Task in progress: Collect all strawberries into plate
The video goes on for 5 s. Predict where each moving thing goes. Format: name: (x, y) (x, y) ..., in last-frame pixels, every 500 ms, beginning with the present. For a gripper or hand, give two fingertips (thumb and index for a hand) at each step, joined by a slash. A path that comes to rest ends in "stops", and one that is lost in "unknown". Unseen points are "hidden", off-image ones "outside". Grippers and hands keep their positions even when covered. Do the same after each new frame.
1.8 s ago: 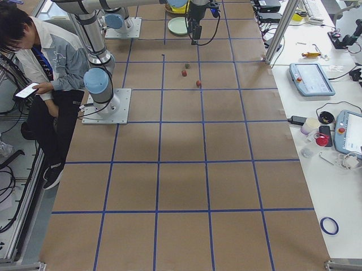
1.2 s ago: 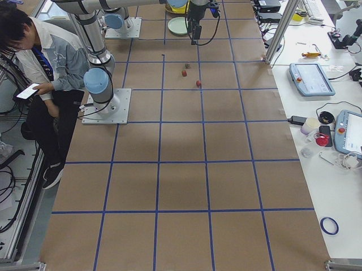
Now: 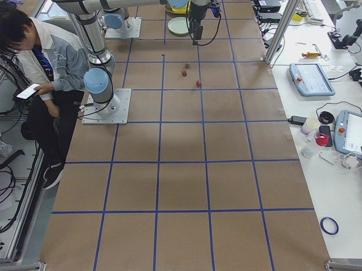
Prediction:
robot's right gripper: (191, 34)/(194, 45) (191, 35)/(194, 46) (195, 43)/(198, 54) (194, 61)/(198, 72) (193, 68)/(198, 79) (193, 72)/(199, 83) (192, 76)/(198, 87) (193, 79)/(198, 89) (194, 84)/(196, 88) (195, 84)/(195, 84) (198, 79)/(200, 83)

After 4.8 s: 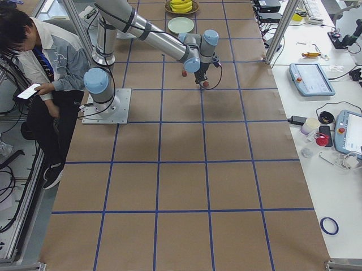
bright red strawberry: (206, 84) (205, 85) (205, 85) (205, 85) (207, 83) (201, 70) (195, 55) (190, 50) (187, 50) stops
robot's right gripper: (197, 82)/(197, 83) (202, 75)/(207, 83) (205, 77)/(210, 86) (205, 80)/(208, 87) (207, 82)/(208, 85) (206, 69)/(208, 73) (197, 52)/(198, 55) (189, 47)/(190, 50) (187, 50)/(188, 53) (186, 48)/(188, 54) (186, 42)/(189, 51)

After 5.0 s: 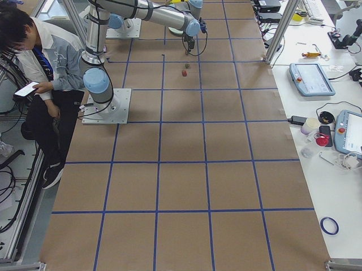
smartphone with white screen: (27, 90) (27, 90) (27, 90) (27, 90) (27, 90) (27, 90) (27, 90) (27, 91) (28, 93) (29, 95) (30, 98)
hand on the left: (32, 86)/(30, 93) (32, 87)/(30, 93) (32, 88)/(30, 94) (32, 88)/(30, 94) (32, 88)/(30, 94) (32, 88)/(30, 94) (32, 88)/(30, 94) (32, 88)/(30, 94) (33, 90)/(31, 96) (33, 91)/(32, 98) (34, 94)/(33, 101)
hand on the right: (59, 115)/(56, 118) (59, 115)/(56, 118) (59, 115)/(56, 118) (59, 115)/(56, 118) (59, 116)/(56, 119) (58, 116)/(55, 119) (59, 115)/(56, 119) (59, 115)/(57, 119) (59, 115)/(56, 118) (59, 115)/(56, 118) (54, 105)/(51, 108)
robot's right gripper: (185, 42)/(189, 51) (188, 49)/(191, 58) (185, 61)/(187, 70) (183, 64)/(182, 73) (183, 67)/(182, 76) (182, 69)/(181, 77) (181, 72)/(181, 75) (187, 68)/(187, 71) (192, 54)/(192, 57) (188, 51)/(188, 54) (185, 54)/(185, 57)

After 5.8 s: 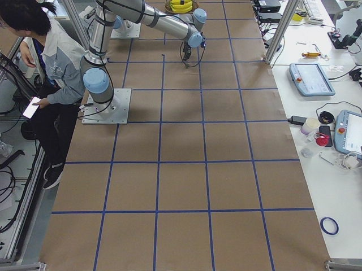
dark green-topped strawberry: (187, 66) (187, 66) (187, 66) (187, 66) (187, 66) (187, 66) (187, 66) (190, 60) (193, 55) (195, 49) (192, 44)
smartphone with white screen: (32, 107) (32, 110) (30, 111) (27, 111) (26, 111) (26, 110) (27, 110) (34, 115) (40, 120) (46, 126) (51, 133)
hand on the left: (32, 104)/(34, 110) (32, 107)/(34, 112) (30, 107)/(32, 112) (27, 105)/(29, 111) (25, 104)/(27, 111) (25, 104)/(27, 110) (26, 104)/(28, 110) (33, 110)/(35, 116) (39, 116)/(42, 122) (46, 123)/(48, 128) (49, 130)/(53, 134)
robot's left gripper: outside/(183, 5) outside/(183, 5) outside/(183, 5) outside/(183, 5) outside/(183, 5) outside/(182, 7) outside/(182, 7) outside/(182, 7) outside/(182, 6) outside outside
robot's right gripper: (184, 52)/(184, 60) (186, 44)/(187, 54) (185, 50)/(188, 58) (182, 55)/(190, 63) (183, 58)/(193, 64) (183, 60)/(193, 65) (182, 60)/(192, 66) (185, 64)/(189, 66) (189, 61)/(192, 63) (195, 47)/(199, 49) (191, 40)/(195, 42)

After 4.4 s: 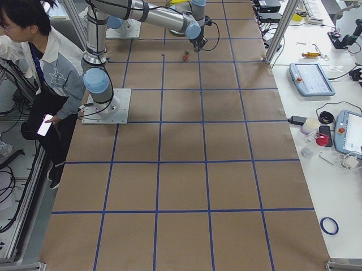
dark green-topped strawberry: (196, 50) (192, 45) (189, 40) (188, 41) (187, 42) (187, 45) stops
smartphone with white screen: (45, 125) (50, 131) (53, 137) (36, 125) (22, 112) (27, 97) (30, 89) stops
hand on the left: (45, 121)/(48, 126) (48, 129)/(52, 133) (50, 135)/(55, 139) (37, 121)/(39, 127) (27, 107)/(26, 115) (32, 92)/(30, 100) (35, 84)/(33, 92) (34, 85)/(32, 92) (34, 86)/(32, 93) stops
robot's left gripper: outside outside outside outside outside outside outside outside outside outside/(184, 2) (187, 8)/(189, 15)
robot's right gripper: (195, 49)/(199, 51) (192, 41)/(195, 43) (189, 39)/(192, 41) (188, 40)/(191, 42) (185, 41)/(188, 44) (183, 44)/(187, 46) (182, 35)/(192, 41) (190, 36)/(199, 44) (199, 55)/(206, 65) (196, 51)/(200, 62) (192, 40)/(193, 51)

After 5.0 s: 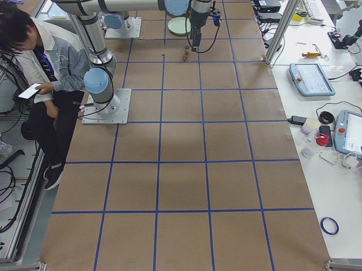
robot's left gripper: (187, 7)/(188, 15) (185, 16)/(191, 24) (186, 27)/(195, 33) (187, 36)/(196, 42) (185, 41)/(193, 47) (182, 43)/(191, 49) (184, 46)/(188, 48) (187, 39)/(190, 42) (187, 24)/(189, 27) (183, 21)/(184, 25) (185, 15)/(188, 24)
robot's right gripper: (192, 40)/(193, 51) (191, 40)/(191, 51) (190, 42)/(190, 53) (188, 44)/(189, 55) (187, 46)/(187, 57) stops

